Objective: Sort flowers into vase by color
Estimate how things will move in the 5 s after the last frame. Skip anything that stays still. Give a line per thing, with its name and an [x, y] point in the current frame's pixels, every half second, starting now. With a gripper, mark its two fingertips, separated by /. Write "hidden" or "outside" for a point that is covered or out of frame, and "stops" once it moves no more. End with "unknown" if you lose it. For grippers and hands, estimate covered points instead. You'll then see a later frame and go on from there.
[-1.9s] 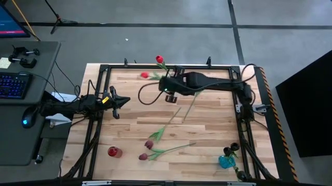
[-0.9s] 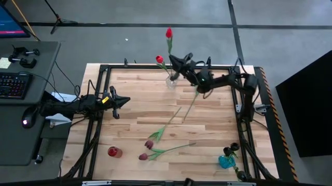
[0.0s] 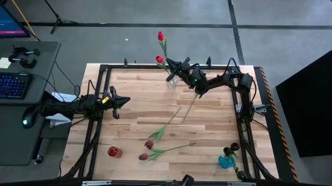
red tulip: [164, 51] [167, 56] [174, 61] stops
robot's right gripper: [167, 59]/[167, 59] [165, 64]/[168, 62] [168, 74]/[174, 68] [171, 101]/[174, 93] [167, 132]/[167, 123] [165, 135]/[162, 127] [164, 134]/[161, 128] [162, 130]/[160, 124] [163, 128]/[161, 122] [177, 125]/[176, 118] [191, 124]/[191, 116]

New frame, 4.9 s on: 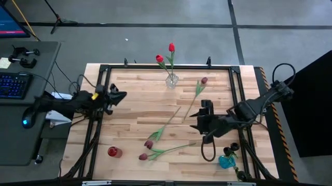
maroon tulip: [161, 130] [161, 130] [161, 130] [161, 130] [162, 130] [165, 130] [168, 129] [161, 124] [135, 118] [112, 129] [103, 138]
robot's left gripper: [128, 94]/[127, 95] [151, 118]/[150, 124] [159, 117]/[154, 119] [166, 128]/[160, 128] [165, 129]/[160, 128] [166, 128]/[163, 127] [168, 124]/[168, 124] [161, 113]/[161, 113] [138, 118]/[138, 118] [121, 135]/[121, 135] [105, 145]/[105, 145]

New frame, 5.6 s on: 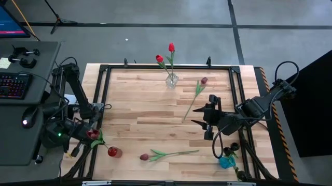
maroon tulip: [99, 141] [106, 144] [110, 149] [111, 153] stops
robot's left gripper: [104, 144]/[104, 144] [108, 149]/[108, 149] [112, 146]/[110, 150] [108, 146]/[104, 153] [107, 125]/[103, 131] [118, 114]/[116, 121] [150, 123]/[148, 129] [173, 136]/[171, 141] [178, 145]/[175, 145] [177, 152]/[174, 149] [172, 158]/[169, 154]

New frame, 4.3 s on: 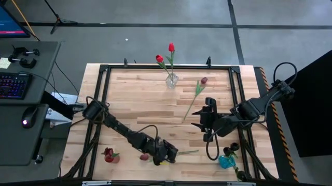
maroon tulip: [165, 154] [165, 155] [166, 155] [168, 155] [170, 155] [173, 133] [143, 97] [123, 103] [108, 120] [92, 137] [92, 144]
robot's left gripper: [177, 150]/[174, 147] [175, 155]/[172, 151] [173, 157]/[170, 153] [170, 154]/[170, 153] [174, 149]/[174, 149] [176, 121]/[176, 121] [156, 98]/[156, 98] [128, 120]/[128, 120] [111, 133]/[111, 133] [96, 143]/[96, 143] [99, 152]/[99, 152]
robot's right gripper: [191, 122]/[192, 114] [191, 121]/[192, 113] [191, 121]/[192, 113] [190, 121]/[191, 113] [190, 121]/[191, 113] [190, 121]/[191, 113] [195, 117]/[196, 108] stops

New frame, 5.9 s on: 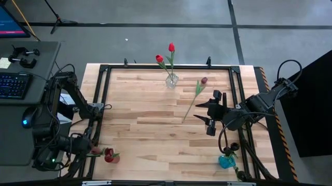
maroon tulip: [196, 96] [196, 96] [196, 96] [196, 96] [196, 96] [196, 96] [196, 96] [197, 97] [199, 98] [193, 101] [175, 108]
robot's left gripper: [101, 153]/[100, 156] [100, 151]/[97, 158] [98, 138]/[94, 145] [105, 95]/[106, 103] [139, 92]/[141, 98] [175, 90]/[176, 96] [188, 94]/[191, 99] [193, 99]/[195, 104] [192, 98]/[194, 102] [191, 104]/[191, 104] [168, 110]/[168, 110]

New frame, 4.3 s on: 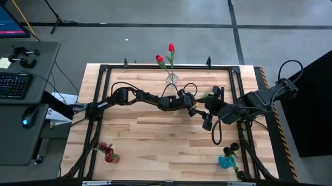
maroon tulip: [200, 99] [182, 105] [165, 107] [132, 116] [91, 132] [69, 163] [56, 165] [73, 170] [83, 169] [92, 134] [94, 112]
robot's left gripper: [191, 103]/[191, 103] [182, 107]/[182, 107] [157, 108]/[157, 108] [123, 124]/[123, 124] [99, 135]/[99, 135] [82, 153]/[82, 153] [80, 145]/[80, 145] [76, 166]/[76, 166] [90, 172]/[90, 172] [92, 129]/[92, 129] [106, 113]/[106, 113]
robot's right gripper: [192, 109]/[194, 101] [192, 109]/[194, 102] [193, 107]/[196, 99] [193, 108]/[196, 100] [193, 108]/[196, 100] [191, 108]/[194, 101] [185, 110]/[188, 103] [182, 115]/[185, 108] stops

